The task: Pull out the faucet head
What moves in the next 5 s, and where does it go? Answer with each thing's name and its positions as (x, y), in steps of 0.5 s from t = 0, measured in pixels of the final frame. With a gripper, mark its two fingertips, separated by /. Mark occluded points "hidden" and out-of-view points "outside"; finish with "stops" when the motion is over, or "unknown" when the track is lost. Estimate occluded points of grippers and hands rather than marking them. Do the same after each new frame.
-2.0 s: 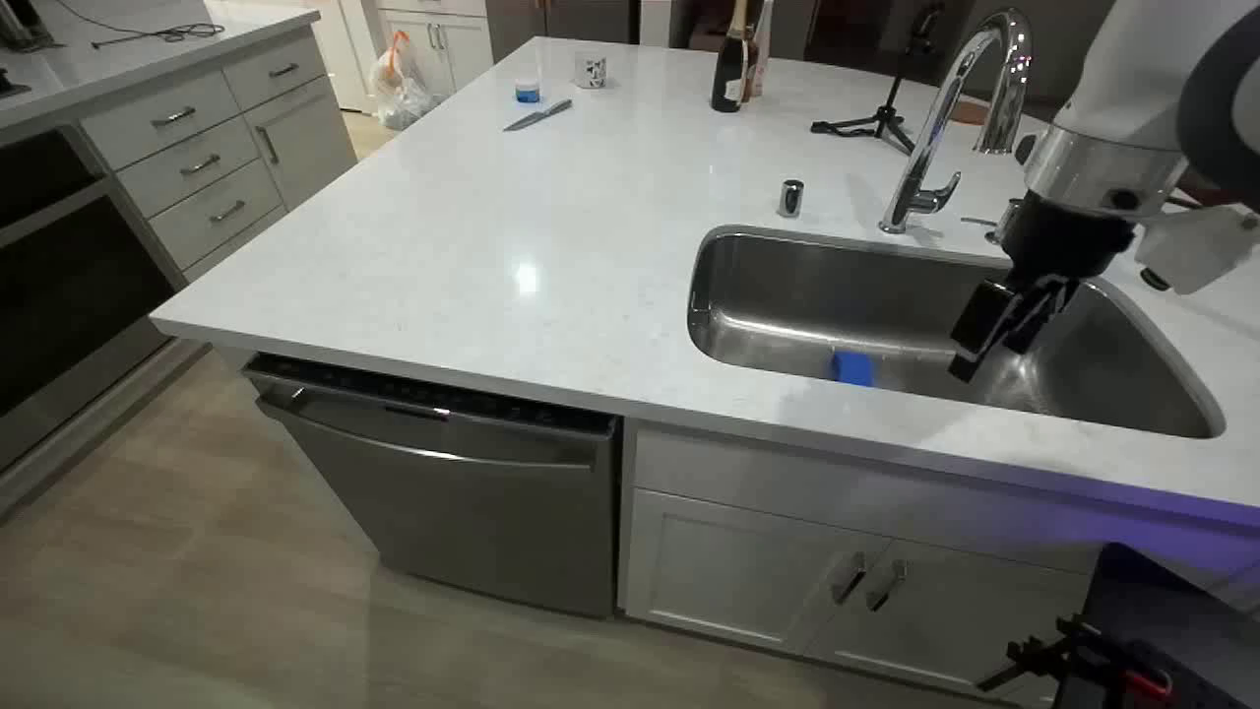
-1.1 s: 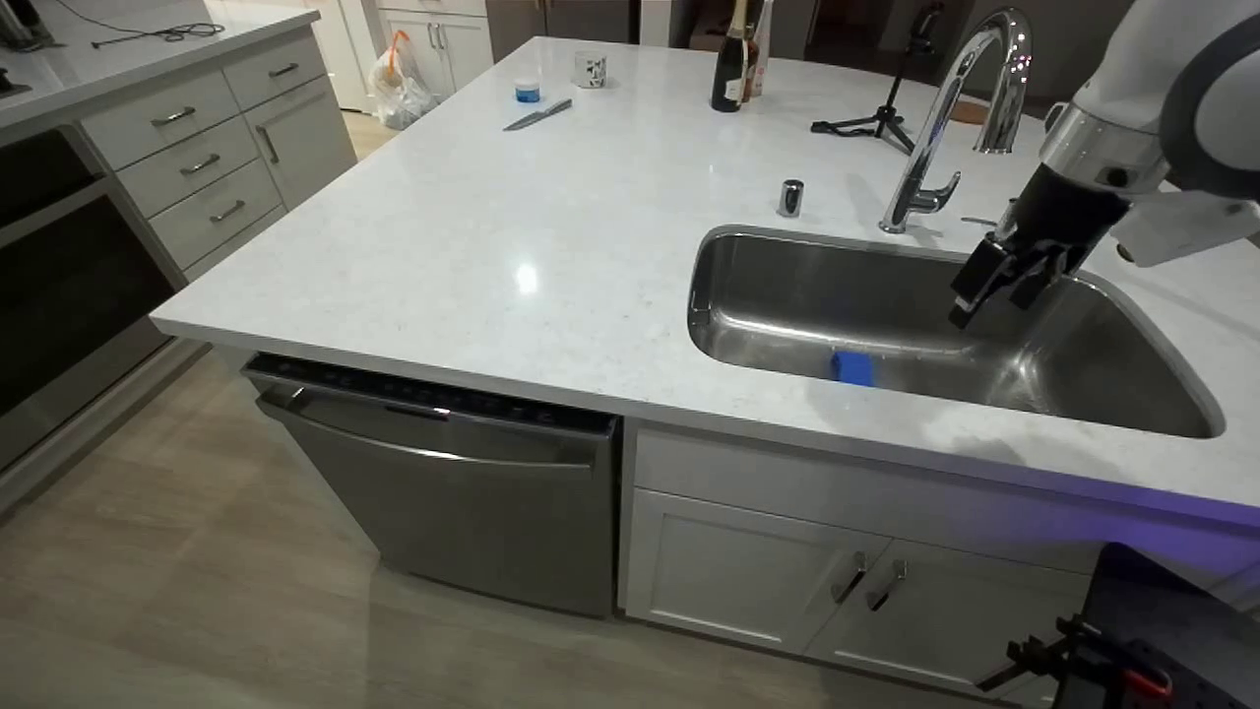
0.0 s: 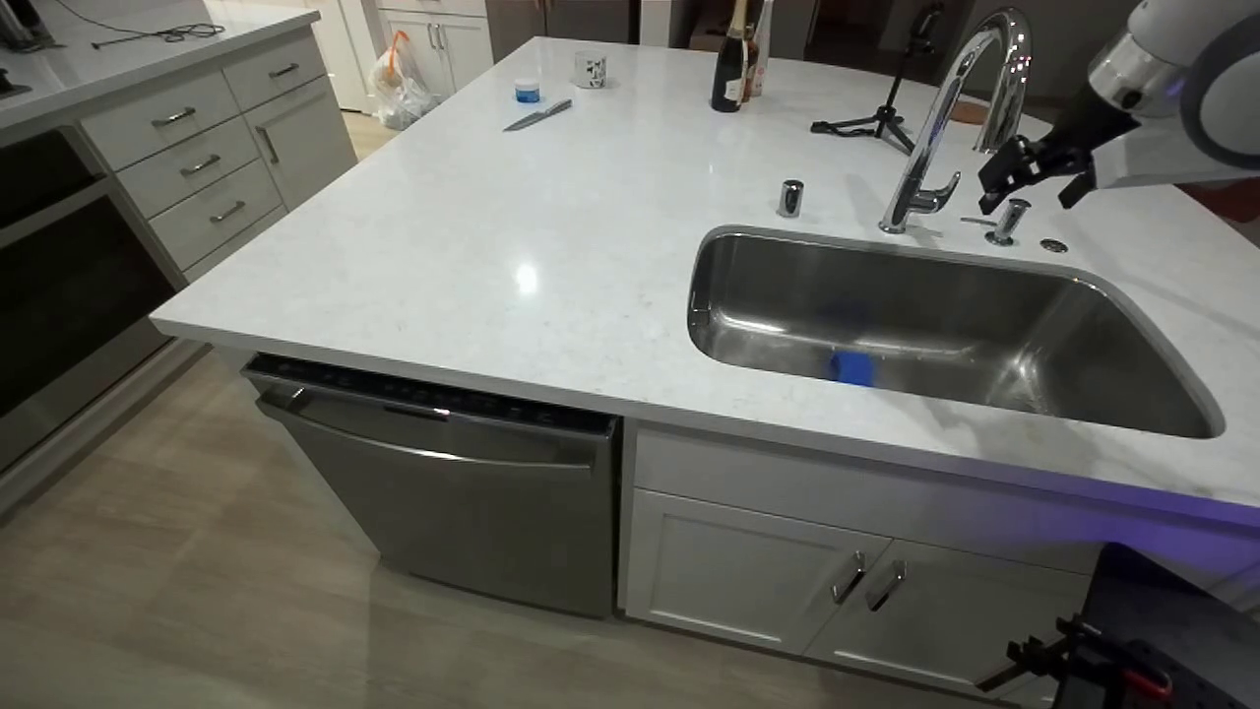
chrome faucet spray head: (1000, 118) (1000, 118) (1000, 118) (1000, 118) (1000, 118) (1000, 118) (1000, 119) (1000, 119) (1000, 120) (998, 126) (986, 155)
gripper: (1059, 202)/(987, 209) (1076, 161)/(998, 170) (1093, 138)/(1011, 147) (1070, 133)/(993, 141) (1061, 123)/(985, 130) (1066, 120)/(990, 129) (1062, 118)/(988, 124) (1031, 123)/(978, 127) (1011, 125)/(978, 127) (1011, 126)/(977, 128) (994, 162)/(962, 165)

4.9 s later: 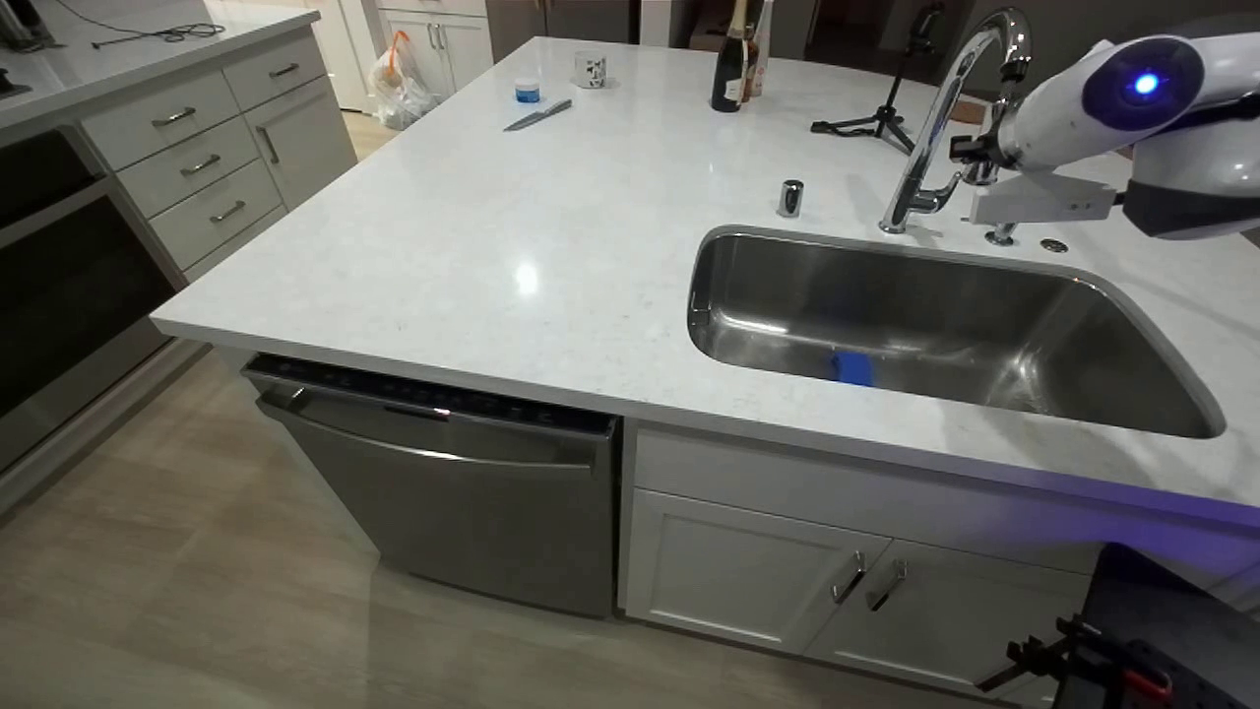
chrome faucet spray head: (988, 150) (968, 191) (948, 233) (931, 262) (932, 244) (933, 225) (941, 211) stops
gripper: (997, 156)/(965, 159) (975, 195)/(944, 197) (951, 242)/(923, 242) (936, 283)/(909, 282) (928, 298)/(902, 297) (939, 312)/(899, 311) (945, 321)/(890, 321) (956, 320)/(898, 324) (985, 287)/(923, 296) (1022, 259)/(955, 272) (1027, 256)/(959, 269)

